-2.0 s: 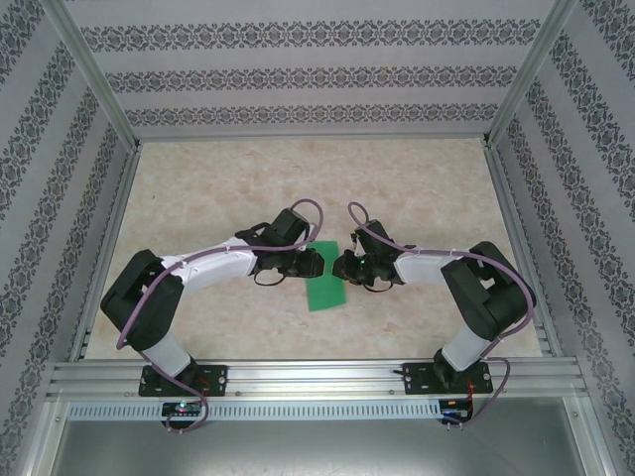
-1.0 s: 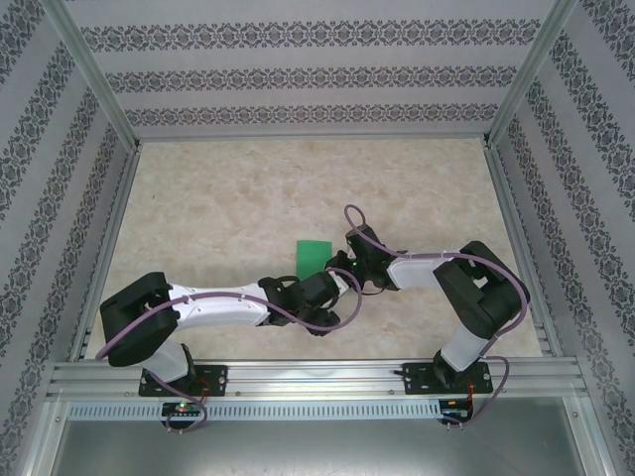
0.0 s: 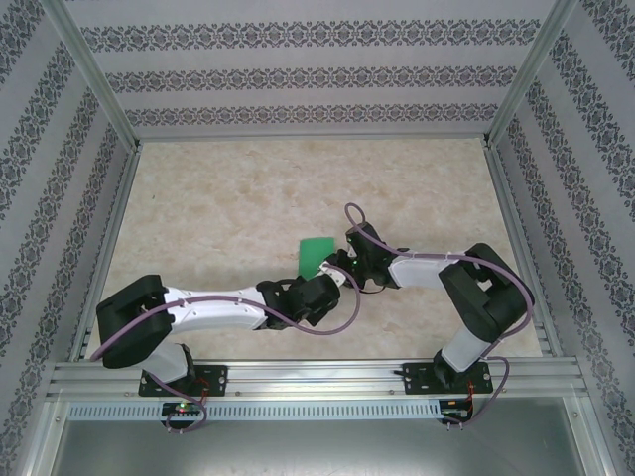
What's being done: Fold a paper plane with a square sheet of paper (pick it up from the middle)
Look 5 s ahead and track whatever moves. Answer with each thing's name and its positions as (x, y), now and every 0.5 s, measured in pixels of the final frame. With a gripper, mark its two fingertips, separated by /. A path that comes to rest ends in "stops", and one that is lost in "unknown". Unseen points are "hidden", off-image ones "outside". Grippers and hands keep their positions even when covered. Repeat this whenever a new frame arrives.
robot's left gripper: (319, 293)/(319, 293) (307, 291)/(322, 306) (313, 298)/(331, 323) (322, 289)/(331, 300) (326, 294)/(326, 294) (318, 293)/(318, 293) (317, 292)/(317, 292) (313, 285)/(313, 285) (311, 283)/(311, 283) (309, 284)/(309, 284) (306, 285)/(306, 285)
robot's right gripper: (323, 271)/(331, 276) (326, 264)/(332, 268) (326, 263)/(335, 269) (344, 260)/(354, 267) (343, 261)/(353, 268) (319, 256)/(325, 259) (319, 265)/(323, 267) stops

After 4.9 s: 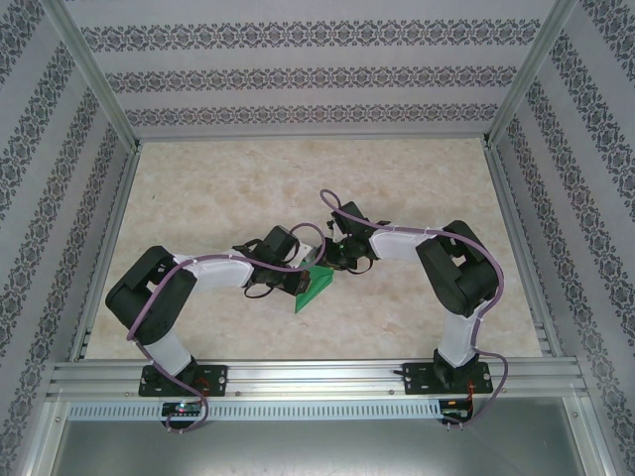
robot's left gripper: (306, 285)/(306, 286) (307, 282)/(307, 282) (303, 285)/(304, 285) (305, 283)/(305, 283) (305, 283)/(305, 283) (305, 283)/(305, 283) (303, 281)/(303, 281) (293, 268)/(303, 272) (308, 281)/(309, 281) (307, 295)/(310, 296) (305, 298)/(307, 298)
robot's right gripper: (316, 264)/(321, 265) (316, 264)/(320, 265) (316, 264)/(320, 265) (315, 264)/(320, 265) (317, 261)/(323, 263) (317, 279)/(318, 279) (310, 282)/(311, 282) stops

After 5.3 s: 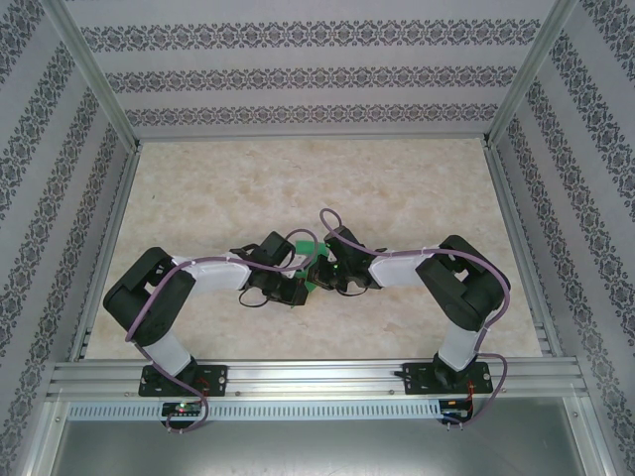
robot's left gripper: (303, 302)/(305, 302) (304, 302)/(305, 303) (296, 307)/(297, 307) (287, 308)/(289, 307) (296, 292)/(298, 292) stops
robot's right gripper: (309, 281)/(310, 281) (309, 280)/(311, 281) (309, 281)/(310, 282) (308, 281)/(310, 282) (308, 281)/(310, 282) (313, 279)/(317, 280) (305, 289)/(307, 289) (314, 280)/(315, 280) (326, 269)/(328, 271) (328, 263)/(330, 264) (312, 270)/(315, 271)

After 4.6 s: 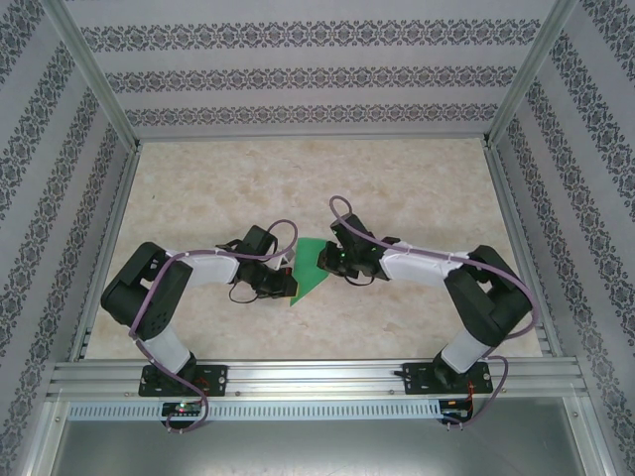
robot's left gripper: (296, 295)/(296, 295) (297, 295)/(297, 295) (297, 295)/(298, 295) (298, 294)/(298, 294) (298, 294)/(299, 294) (293, 295)/(295, 294) (308, 277)/(312, 276) (305, 291)/(308, 291) (298, 302)/(300, 302) (283, 308)/(285, 307) (293, 291)/(295, 290)
robot's right gripper: (321, 263)/(324, 264) (310, 271)/(313, 272) (309, 278)/(312, 279) (321, 269)/(324, 271) (323, 260)/(328, 262) (315, 273)/(316, 273) stops

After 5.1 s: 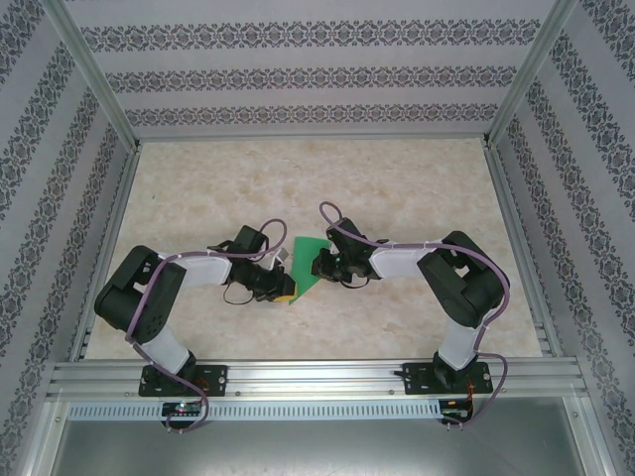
robot's left gripper: (294, 297)/(297, 295) (283, 307)/(285, 306) (292, 270)/(294, 269) (293, 278)/(295, 277) (294, 280)/(295, 279) (288, 273)/(297, 272) (282, 289)/(294, 292) (285, 290)/(300, 296) (289, 284)/(302, 290) (293, 285)/(301, 288) (293, 285)/(297, 286)
robot's right gripper: (314, 273)/(316, 273) (313, 272)/(316, 273) (323, 255)/(333, 259) (317, 267)/(329, 272) (306, 265)/(314, 267) (309, 270)/(311, 270) (306, 266)/(307, 267) (305, 266)/(307, 267) (307, 265)/(309, 267) (307, 263)/(314, 267) (306, 257)/(312, 260)

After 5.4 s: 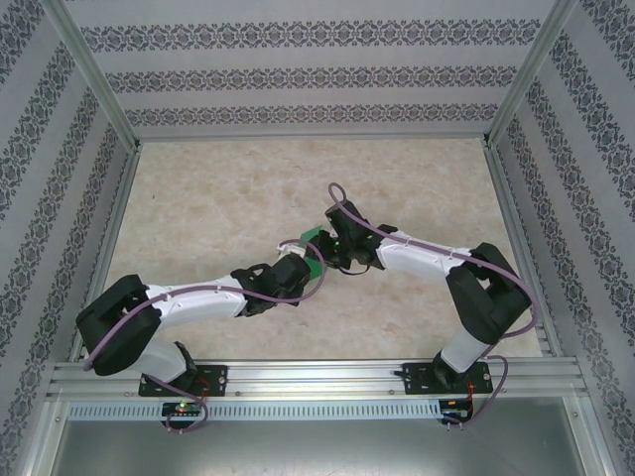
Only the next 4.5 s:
green paper sheet: (309, 264) (305, 273) (304, 276) (303, 277) stops
robot's left gripper: (292, 281)/(292, 281) (282, 290)/(282, 290) (284, 295)/(284, 296) (283, 295)/(285, 296) (278, 296)/(286, 300) (277, 297)/(285, 301) (280, 298)/(281, 299) stops
robot's right gripper: (307, 255)/(315, 258) (310, 259)/(321, 264) (302, 261)/(320, 269) (294, 254)/(308, 261) (295, 260)/(302, 263) (295, 260)/(303, 263) (297, 262)/(305, 266) (298, 253)/(313, 259) (304, 262)/(315, 265) (291, 271)/(298, 274)

